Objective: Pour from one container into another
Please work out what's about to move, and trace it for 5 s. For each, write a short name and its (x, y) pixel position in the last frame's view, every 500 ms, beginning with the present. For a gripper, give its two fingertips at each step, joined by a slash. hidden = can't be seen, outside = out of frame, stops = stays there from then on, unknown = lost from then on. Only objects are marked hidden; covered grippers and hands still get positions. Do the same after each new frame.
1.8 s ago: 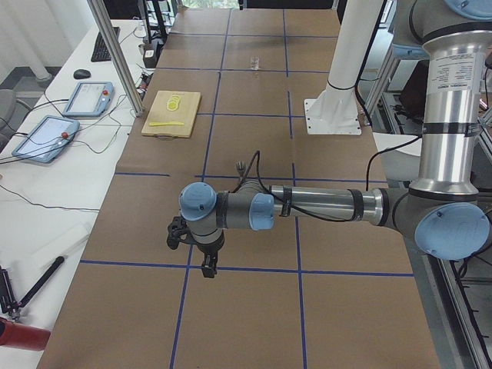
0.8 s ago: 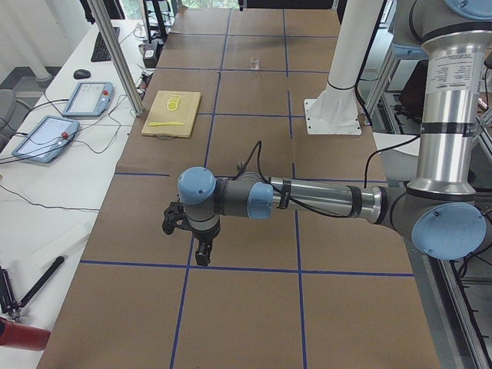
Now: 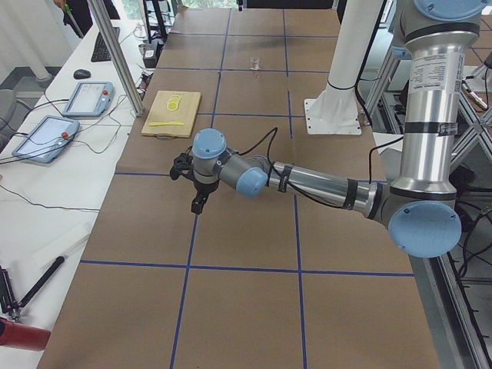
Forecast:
robot's left gripper: (201, 204)/(211, 183) (210, 161)/(217, 143) (221, 159)/(226, 143) (239, 171)/(241, 153) (241, 176)/(242, 158) (240, 178)/(241, 161) (240, 180)/(241, 162) (239, 181)/(240, 164) (238, 186)/(239, 169) stops

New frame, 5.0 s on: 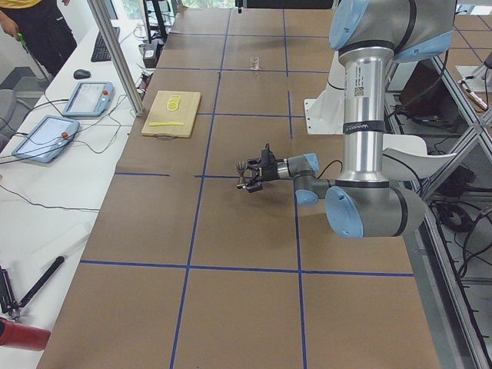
metal jigger: (241, 174) (241, 174) (241, 174) (241, 174) (241, 174) (241, 174) (241, 174) (241, 171) (241, 168) (242, 163) (242, 157)
robot's left gripper: (237, 187)/(238, 170) (237, 186)/(238, 170) (237, 186)/(238, 170) (238, 186)/(239, 171) (239, 185)/(240, 171) (239, 183)/(240, 172) (238, 182)/(239, 174) (238, 180)/(239, 176) (238, 176)/(239, 172) (239, 169)/(239, 165) (239, 160)/(240, 156)
robot's right gripper: (239, 15)/(236, 10) (239, 15)/(236, 10) (239, 15)/(236, 10) (239, 15)/(236, 10) (239, 15)/(236, 9) (239, 15)/(236, 9) (239, 15)/(236, 10) (239, 16)/(236, 10) (238, 15)/(235, 10) (237, 16)/(234, 10) (237, 28)/(234, 23)

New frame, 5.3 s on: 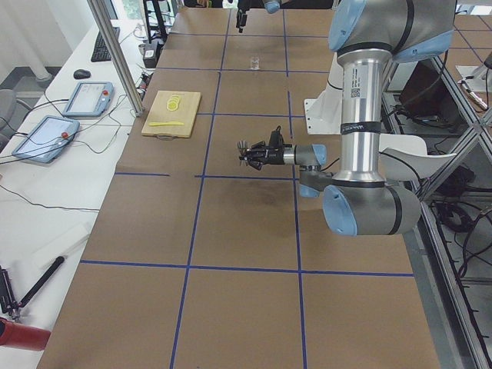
robot's right gripper: (239, 35)/(236, 31) (244, 46)/(242, 41) (252, 51)/(251, 44) (257, 57)/(256, 48) (258, 62)/(257, 54) (257, 67)/(257, 58) (258, 69)/(257, 60) (257, 70)/(256, 61) (255, 69)/(254, 60) (254, 70)/(254, 61) (252, 72)/(252, 64)

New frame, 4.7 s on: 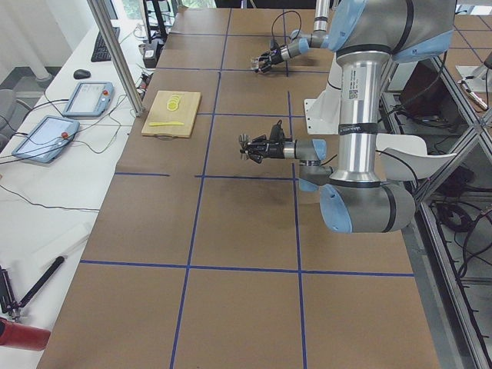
metal jigger: (244, 147) (244, 146) (244, 145) (244, 145) (244, 144) (244, 142) (244, 140) (245, 127) (244, 114) (241, 104) (241, 100)
small clear glass: (254, 64) (254, 64) (254, 64) (254, 64) (253, 63) (250, 63) (247, 62) (244, 67) (244, 68) (245, 65) (246, 63)
robot's left gripper: (240, 151)/(241, 148) (240, 150)/(241, 147) (240, 150)/(241, 146) (240, 150)/(241, 146) (240, 150)/(241, 146) (240, 150)/(241, 146) (240, 144)/(242, 141) (241, 128)/(243, 125) (242, 119)/(244, 117) (237, 108)/(239, 107) (237, 99)/(240, 97)
robot's right gripper: (253, 72)/(253, 63) (252, 72)/(252, 64) (251, 71)/(251, 64) (250, 71)/(250, 64) (249, 70)/(249, 65) (246, 66)/(246, 62) (241, 69)/(241, 64) (238, 74)/(237, 69) (238, 74)/(237, 69) (240, 72)/(239, 67) (244, 70)/(242, 65)

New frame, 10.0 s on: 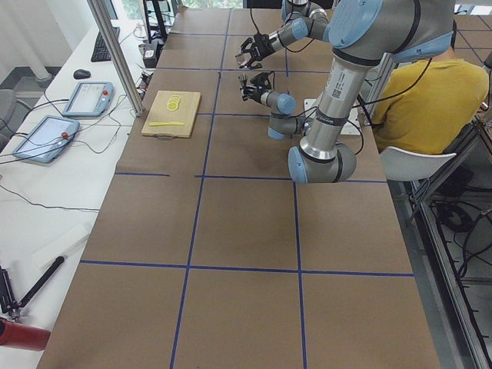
small clear glass: (241, 58) (240, 58) (240, 57) (240, 57) (239, 57) (239, 56) (238, 55) (238, 55) (238, 54) (238, 51) (237, 45)
robot's right gripper: (237, 68)/(233, 58) (237, 67)/(233, 58) (236, 66)/(232, 56) (235, 64)/(231, 54) (234, 63)/(230, 53) (234, 61)/(230, 51) (233, 61)/(230, 51) (233, 61)/(230, 51) (234, 62)/(230, 51) (233, 60)/(230, 50) (231, 54)/(230, 46)

